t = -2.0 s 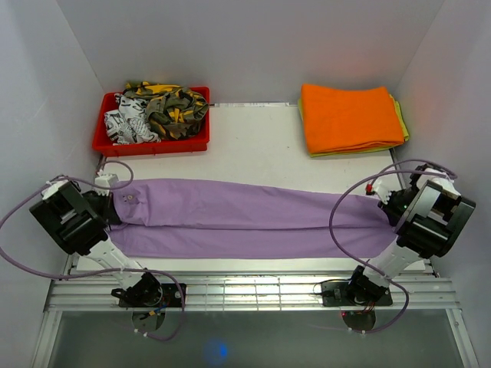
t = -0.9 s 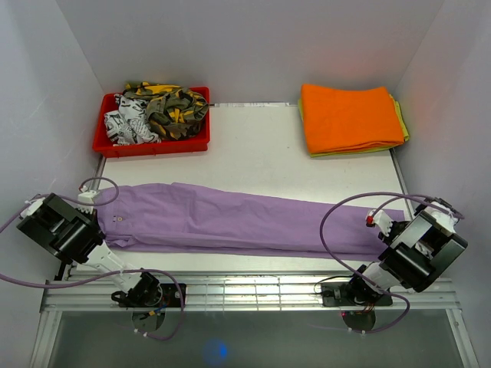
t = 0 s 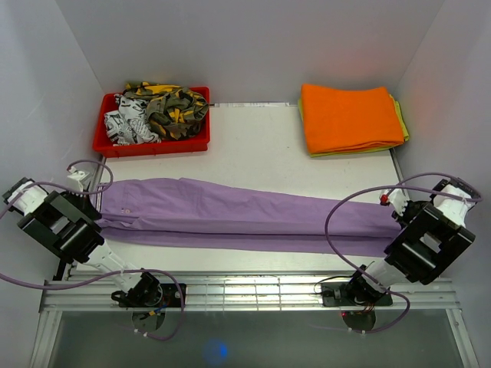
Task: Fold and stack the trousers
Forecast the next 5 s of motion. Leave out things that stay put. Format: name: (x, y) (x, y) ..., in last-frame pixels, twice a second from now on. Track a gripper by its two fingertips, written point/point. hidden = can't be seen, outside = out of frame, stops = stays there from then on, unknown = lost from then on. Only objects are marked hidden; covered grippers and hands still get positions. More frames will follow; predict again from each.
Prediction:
purple trousers: (239, 217) (238, 183) (242, 199) (241, 202) stops
robot's left gripper: (101, 215)/(101, 215) (96, 114)/(96, 114) (104, 169)/(104, 169) (104, 191)/(104, 191) (96, 180)/(96, 180) (103, 199)/(103, 199) (108, 208)/(114, 211) (78, 190)/(98, 198) (94, 224)/(108, 213) (108, 228)/(114, 213) (111, 223)/(114, 213)
robot's right gripper: (404, 231)/(404, 231) (413, 134)/(413, 134) (398, 209)/(398, 209) (397, 220)/(397, 220) (389, 238)/(389, 238) (389, 247)/(389, 247) (407, 230)/(407, 230) (413, 228)/(421, 204) (376, 235)/(386, 224) (368, 240)/(382, 233) (369, 242)/(386, 235)

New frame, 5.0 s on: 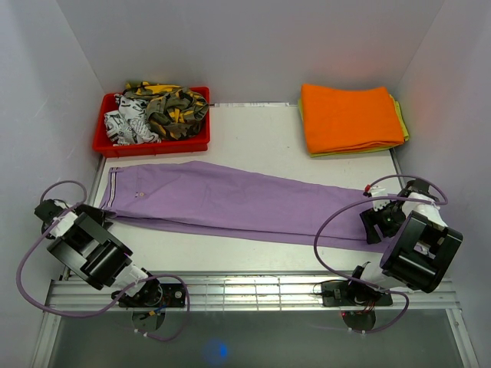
robot's left gripper: (111, 222)/(113, 213) (106, 222)/(110, 203) (111, 222)/(113, 208) (112, 213)/(112, 213) (103, 195)/(103, 195) (104, 209)/(104, 209) (103, 210)/(103, 210) (103, 212)/(103, 212) (102, 213)/(102, 213) (97, 214)/(97, 214) (93, 210)/(93, 210)
robot's right gripper: (369, 242)/(386, 234) (371, 241)/(388, 233) (371, 241)/(388, 233) (371, 241)/(389, 233) (370, 242)/(390, 232) (372, 239)/(390, 227) (363, 246)/(382, 232) (370, 245)/(392, 234) (373, 254)/(394, 243) (379, 251)/(401, 239) (382, 249)/(404, 237)

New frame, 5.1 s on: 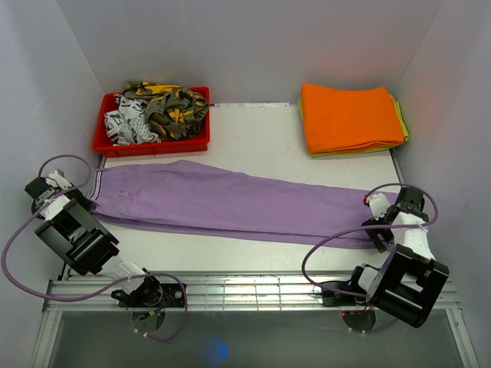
robot's left gripper: (93, 206)/(93, 206) (92, 202)/(92, 202) (85, 204)/(85, 204) (84, 204)/(97, 199) (152, 184)/(161, 193) (159, 192)/(168, 200) (157, 191)/(166, 200) (156, 198)/(161, 207) (165, 212)/(168, 221) (165, 207)/(168, 216) (164, 208)/(167, 215)
robot's right gripper: (382, 249)/(404, 237) (384, 248)/(405, 237) (384, 248)/(406, 237) (379, 237)/(398, 221) (383, 239)/(390, 229) (389, 240)/(391, 233) (389, 241)/(391, 234) (393, 232)/(393, 232) (393, 230)/(393, 227) (387, 242)/(388, 235) (389, 234)/(389, 234)

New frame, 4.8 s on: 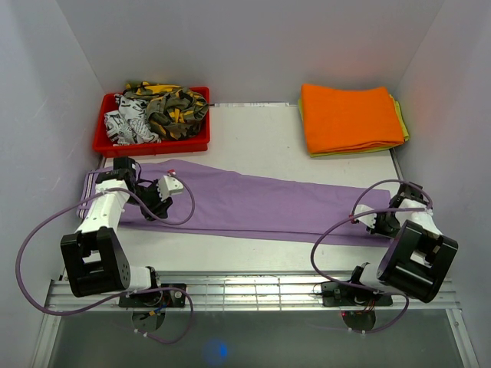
robot's left gripper: (165, 206)/(168, 216) (163, 211)/(165, 219) (163, 211)/(166, 219) (163, 211)/(166, 219) (162, 215)/(164, 220) (161, 228)/(162, 233) (164, 223)/(165, 228) (165, 219)/(166, 225) (166, 225)/(166, 225) stops
robot's right gripper: (389, 237)/(389, 235) (393, 227)/(393, 225) (392, 232)/(392, 232) (391, 235)/(391, 235) (393, 227)/(393, 227) (393, 228)/(393, 228) (393, 229)/(393, 229) (393, 229)/(393, 229) (394, 228)/(394, 228) (399, 226)/(399, 226) (388, 256)/(388, 256)

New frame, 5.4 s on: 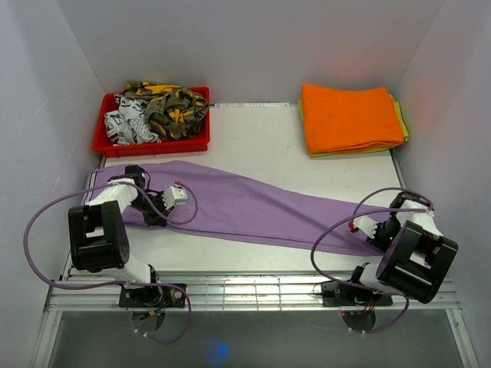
robot's left gripper: (166, 224)/(166, 224) (166, 224)/(166, 224) (166, 224)/(166, 224) (166, 224)/(166, 224) (166, 225)/(166, 225) (163, 219)/(163, 219) (165, 227)/(165, 228) (166, 231)/(166, 231) (167, 247)/(167, 247) (166, 245)/(167, 246) (162, 222)/(164, 235)
robot's right gripper: (390, 256)/(390, 256) (394, 243)/(394, 243) (393, 247)/(393, 247) (393, 238)/(393, 238) (390, 253)/(390, 253) (391, 252)/(391, 252) (392, 252)/(392, 252) (392, 252)/(392, 252) (397, 246)/(397, 246) (395, 264)/(398, 249) (399, 209)/(404, 202)

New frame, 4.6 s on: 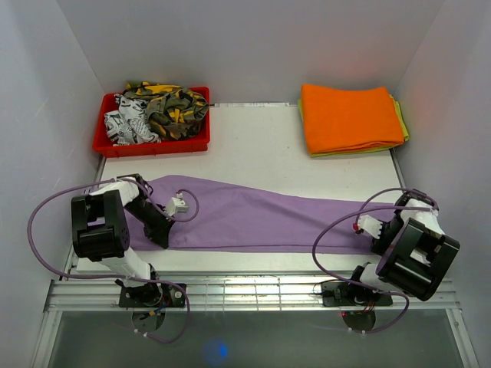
robot's left gripper: (166, 245)/(166, 247) (162, 218)/(164, 233) (164, 211)/(169, 227) (168, 216)/(173, 231) (173, 223)/(177, 236) (174, 225)/(177, 237) (174, 225)/(177, 236) (185, 207)/(188, 219) (252, 209)/(254, 219) (291, 231)/(291, 238) (293, 237)/(293, 243)
robot's right gripper: (395, 264)/(399, 248) (397, 208)/(402, 202) (380, 210)/(383, 208) (382, 212)/(387, 208) (384, 213)/(386, 212) (386, 208)/(386, 208) (389, 201)/(389, 201) (383, 205)/(395, 196) (366, 213)/(370, 210) (342, 196)/(345, 195) (332, 210)/(334, 210)

